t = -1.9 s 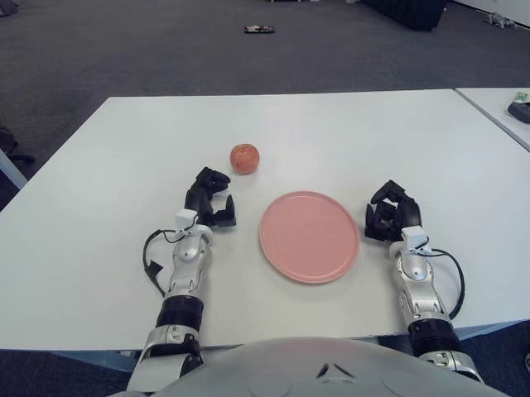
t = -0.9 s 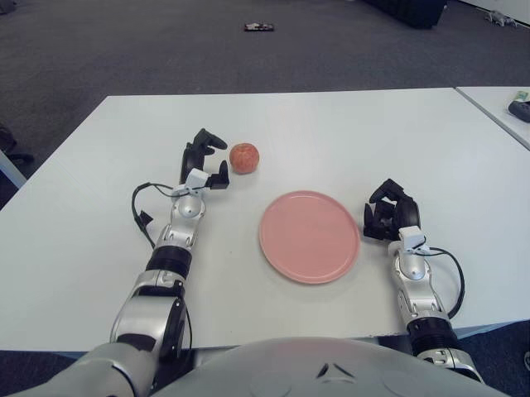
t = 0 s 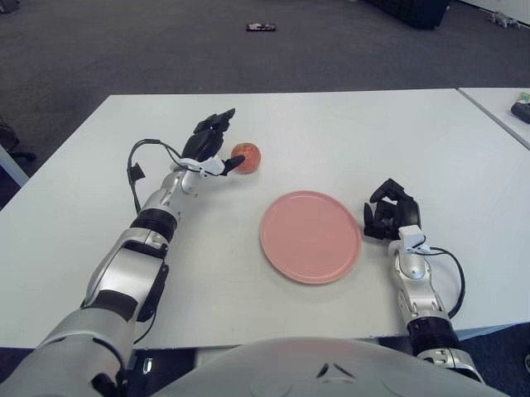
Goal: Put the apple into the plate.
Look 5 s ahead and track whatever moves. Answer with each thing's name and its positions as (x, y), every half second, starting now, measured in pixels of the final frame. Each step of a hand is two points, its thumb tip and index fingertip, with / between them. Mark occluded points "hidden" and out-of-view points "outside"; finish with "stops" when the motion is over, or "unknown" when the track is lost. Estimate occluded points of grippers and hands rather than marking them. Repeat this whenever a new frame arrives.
left robot hand: (244, 157)/(234, 109) (250, 168)/(246, 115) (255, 174)/(255, 122) (259, 179)/(261, 129) (262, 180)/(262, 133) (263, 177)/(260, 136) (264, 175)/(260, 141) (263, 173)/(260, 149) (257, 173)/(259, 159) (255, 174)/(259, 162) (253, 175)/(259, 163)

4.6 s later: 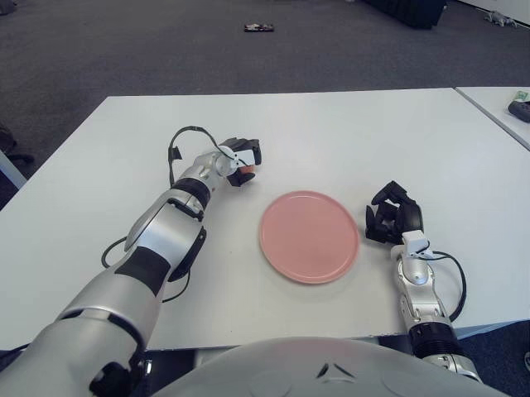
red apple: (242, 160) (241, 160) (239, 161) (238, 162) (239, 164) (247, 165) (250, 172) (248, 177) stops
left robot hand: (255, 175)/(259, 163) (253, 175)/(258, 163) (249, 175)/(256, 163) (248, 174)/(255, 162) (248, 173)/(257, 160) (255, 166)/(266, 155) (273, 154)/(286, 148) (281, 167)/(294, 164) (288, 180)/(302, 179) (270, 179)/(289, 158) (251, 177)/(275, 137)

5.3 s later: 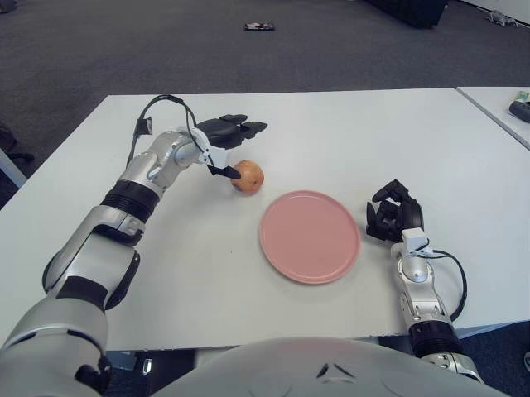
red apple: (247, 177) (242, 179) (248, 176) (253, 173) (256, 172) (258, 172) (260, 172) (261, 171) (258, 169) (253, 168) (248, 167)
left robot hand: (240, 176)/(267, 125) (238, 184)/(262, 133) (243, 191)/(263, 144) (250, 193)/(269, 147) (256, 192)/(274, 145) (261, 191)/(277, 145) (263, 192)/(285, 148) (263, 192)/(289, 152) (255, 189)/(283, 160) (249, 187)/(276, 161) (243, 185)/(269, 162)

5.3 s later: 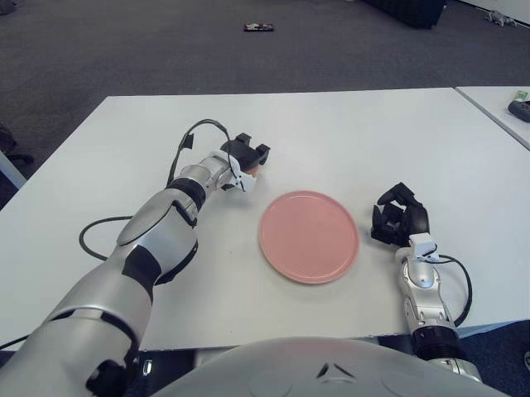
red apple: (245, 166) (240, 167) (239, 168) (239, 169) (243, 166) (247, 161) (254, 158) (268, 160) (279, 176) (287, 201) (296, 225)
left robot hand: (239, 184)/(264, 163) (238, 182)/(258, 162) (239, 184)/(258, 163) (241, 184)/(258, 162) (246, 180)/(262, 158) (250, 176)/(267, 153) (256, 174)/(274, 150) (266, 178)/(291, 153) (274, 193)/(303, 173) (279, 217)/(311, 205) (284, 240)/(320, 236)

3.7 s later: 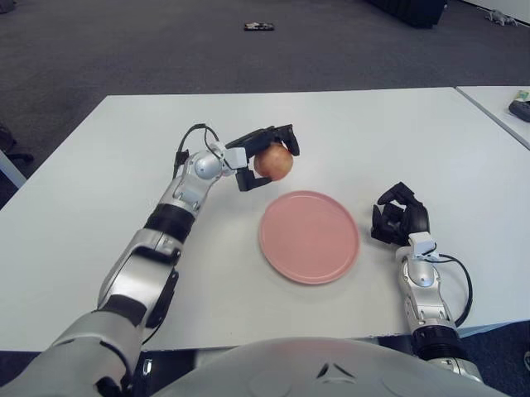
red apple: (273, 161) (282, 186) (291, 210) (300, 235) (306, 228) (308, 225) (309, 223) (310, 219) (312, 203) (322, 200) (320, 193)
pink plate: (310, 237) (313, 235) (316, 233) (319, 232) (320, 230) (320, 230) (325, 230) (330, 230) stops
left robot hand: (271, 179)/(297, 155) (276, 203)/(306, 186) (281, 226)/(315, 217) (287, 249)/(324, 248) (293, 243)/(330, 244) (297, 244)/(332, 236) (302, 246)/(335, 226) (306, 243)/(337, 214) (310, 228)/(338, 183) (301, 204)/(316, 136) (284, 178)/(276, 108)

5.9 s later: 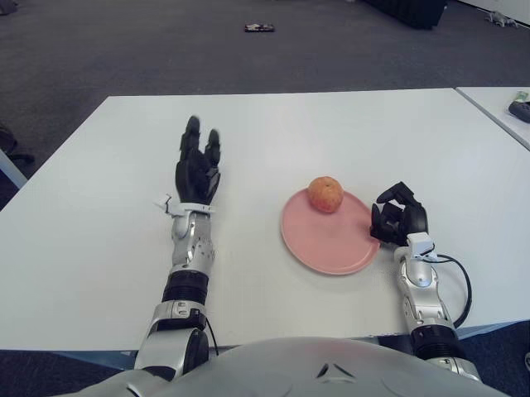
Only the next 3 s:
red apple: (325, 194) (319, 193) (314, 193) stops
pink plate: (330, 230) (322, 229) (315, 228) stops
left robot hand: (219, 173)/(195, 117) (211, 175)/(196, 143) (207, 177)/(201, 165) (222, 184)/(218, 170) (231, 189)/(229, 175) (233, 191)/(233, 179) (235, 193)/(236, 183)
right robot hand: (373, 203)/(378, 202) (364, 202)/(367, 200) (356, 201)/(358, 199) stops

